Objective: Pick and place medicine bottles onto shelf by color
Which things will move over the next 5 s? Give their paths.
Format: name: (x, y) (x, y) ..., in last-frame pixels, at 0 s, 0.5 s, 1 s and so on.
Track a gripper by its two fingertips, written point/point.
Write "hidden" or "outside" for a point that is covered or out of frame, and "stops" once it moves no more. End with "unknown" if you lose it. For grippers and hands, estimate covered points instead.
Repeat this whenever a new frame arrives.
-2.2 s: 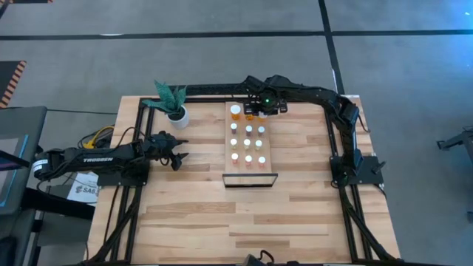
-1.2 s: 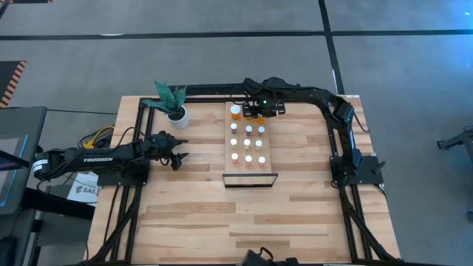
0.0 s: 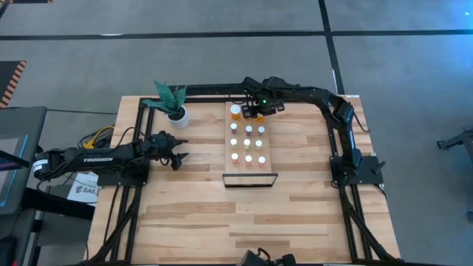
robot's right gripper: (253, 118)/(264, 116) (255, 119)/(265, 116) (256, 123)/(266, 120) (261, 120)/(272, 118) (276, 121)/(284, 119) (285, 123)/(290, 120) (292, 124)/(296, 119) stops

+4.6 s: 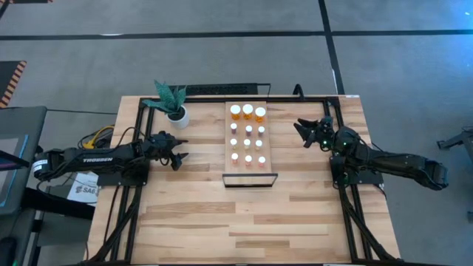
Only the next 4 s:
robot's left gripper: (182, 144)/(188, 153) (183, 136)/(189, 145) (178, 126)/(183, 136) stops

